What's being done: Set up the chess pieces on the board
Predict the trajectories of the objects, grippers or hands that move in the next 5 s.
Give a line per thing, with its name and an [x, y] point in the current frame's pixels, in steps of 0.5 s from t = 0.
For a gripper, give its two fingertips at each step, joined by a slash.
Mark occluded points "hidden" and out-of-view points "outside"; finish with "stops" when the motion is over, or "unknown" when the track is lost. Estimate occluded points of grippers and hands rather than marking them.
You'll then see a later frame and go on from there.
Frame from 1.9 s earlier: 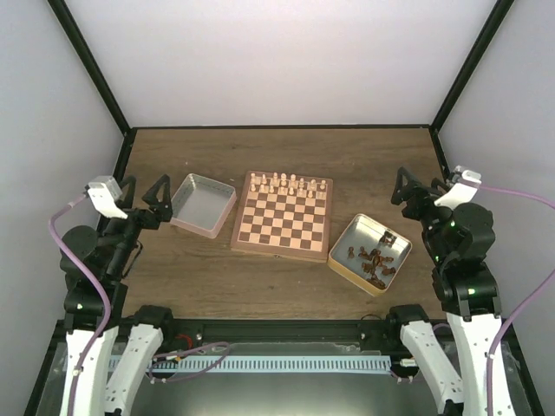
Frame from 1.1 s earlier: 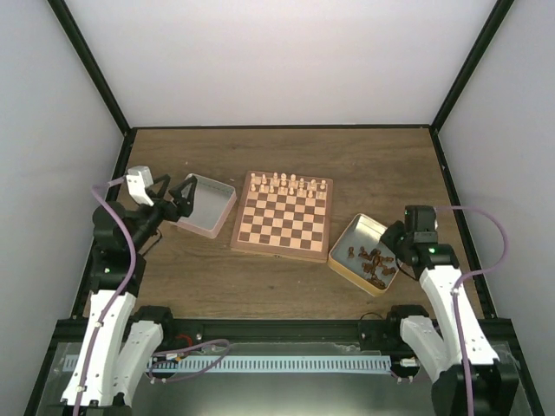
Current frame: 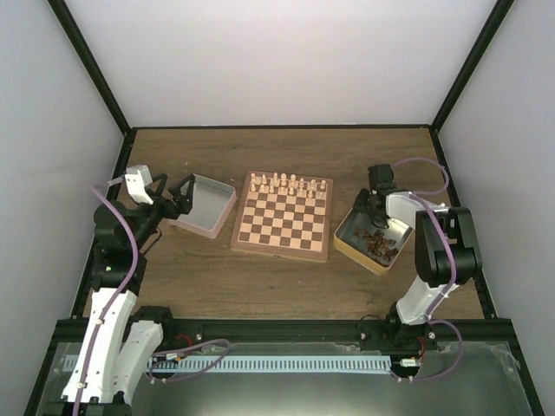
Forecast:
robot's left gripper: [166, 174]/[193, 176] [166, 174]/[193, 176] [165, 174]/[193, 176] [165, 174]/[192, 176] [164, 175]/[191, 176] [157, 176]/[186, 175] stops
robot's right gripper: [360, 205]/[370, 210] [371, 219]/[383, 225] [367, 240]/[376, 246] [368, 240]/[371, 242] [341, 213]/[344, 214] [260, 228]/[263, 228] [243, 233]/[249, 231] [244, 235]/[252, 233] [251, 235]/[255, 234] stops

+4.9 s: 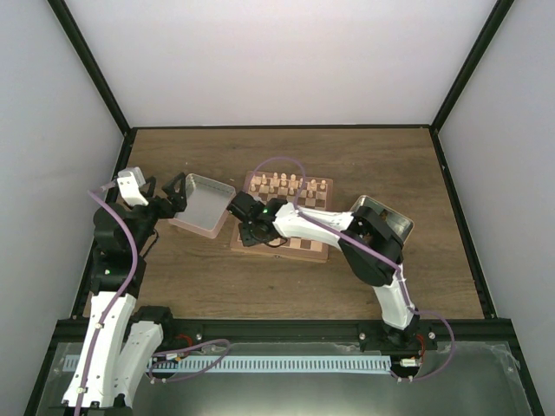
robot's left gripper: [154, 177]/[183, 174] [153, 177]/[182, 175] [150, 166]/[180, 165] [152, 157]/[183, 158] [150, 156]/[181, 157] [147, 156]/[178, 157] stops
robot's right gripper: [249, 237]/[258, 234] [278, 211]/[291, 212] [370, 216]/[379, 222] [378, 226]/[385, 230] [374, 232]/[379, 235] [376, 225]/[379, 227] [344, 206]/[346, 207] [268, 212]/[271, 212] [246, 221]/[248, 220] [244, 224]/[246, 223] [241, 224]/[250, 221]

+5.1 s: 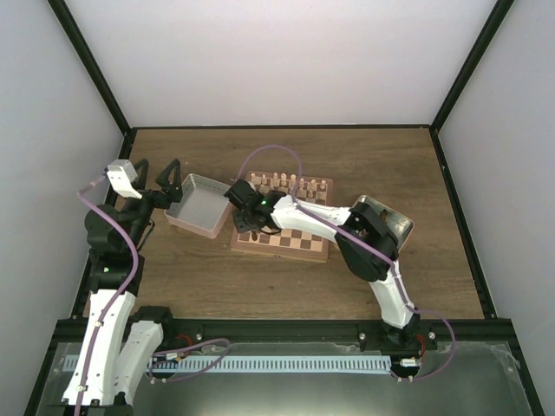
robot's right gripper: [241, 220]/[251, 217] [304, 194]/[315, 195] [372, 221]/[381, 226] [378, 229]/[385, 234] [377, 229]/[381, 231] [379, 215]/[381, 216] [316, 206]/[319, 206] [269, 221]/[272, 221] [257, 225]/[260, 225] [254, 228]/[259, 227] [255, 218]/[265, 218]

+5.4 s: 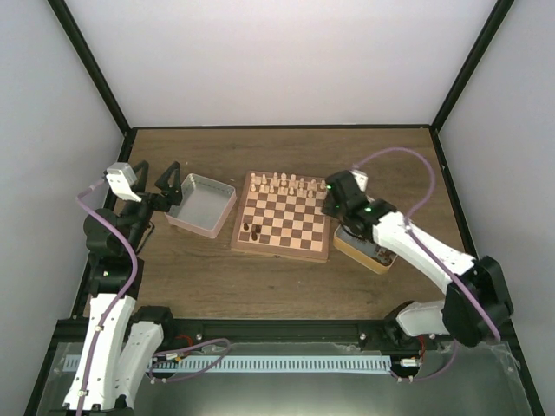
robot's left gripper: [146, 162]/[177, 163] [147, 162]/[178, 164] [147, 162]/[178, 163] [147, 162]/[178, 163] [156, 160]/[185, 164] [221, 174]/[240, 181] [272, 216]/[294, 224] [298, 215]/[309, 219] [304, 213]/[309, 215] [306, 214]/[308, 214] [288, 212]/[290, 213]
robot's right gripper: [330, 199]/[340, 202] [386, 217]/[395, 224] [381, 214]/[389, 219] [380, 215]/[384, 218] [373, 200]/[376, 202] [327, 206]/[328, 208] [306, 212]/[306, 215] [304, 209]/[305, 212] [305, 208]/[305, 212] [302, 206]/[305, 222] [319, 206]/[329, 221]

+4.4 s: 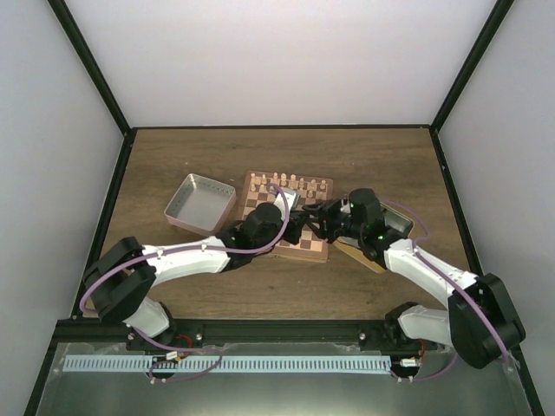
dark chess pawn: [304, 213] hidden hidden hidden hidden hidden hidden hidden hidden [265, 229] [265, 229]
robot's left gripper: [306, 213]/[308, 214] [293, 214]/[295, 215] [266, 225]/[268, 226] [263, 228]/[265, 229] [265, 228]/[266, 229] [262, 225]/[270, 229] [263, 225]/[269, 227] [262, 226]/[267, 228] [262, 221]/[271, 225] [254, 195]/[269, 201] [250, 183]/[267, 190]
robot's right gripper: [303, 207]/[305, 219] [315, 206]/[324, 222] [326, 212]/[339, 226] [325, 213]/[338, 227] [325, 215]/[338, 229] [329, 215]/[343, 229] [331, 215]/[346, 229] [332, 216]/[347, 229] [335, 215]/[351, 229] [373, 209]/[386, 220] [378, 207]/[390, 214]

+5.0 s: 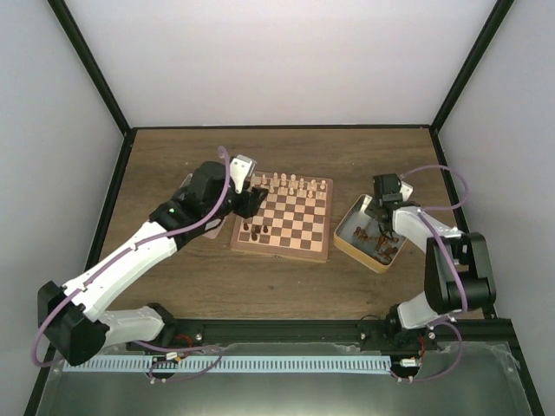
dark chess pawn: [382, 238] [383, 235] hidden hidden hidden hidden hidden [277, 231] stops
robot's left gripper: [250, 184]/[267, 191] [246, 181]/[264, 189] [245, 180]/[263, 188] [233, 175]/[253, 182] [220, 170]/[243, 176] stops
robot's right gripper: [378, 207]/[390, 214] [382, 211]/[390, 215] [384, 205]/[387, 206] [334, 206]/[336, 207] [281, 228]/[283, 228] [274, 228]/[277, 228] [273, 229]/[281, 229] [303, 205]/[315, 208] [361, 223]/[374, 229] [361, 227]/[370, 231] [363, 218]/[368, 220]

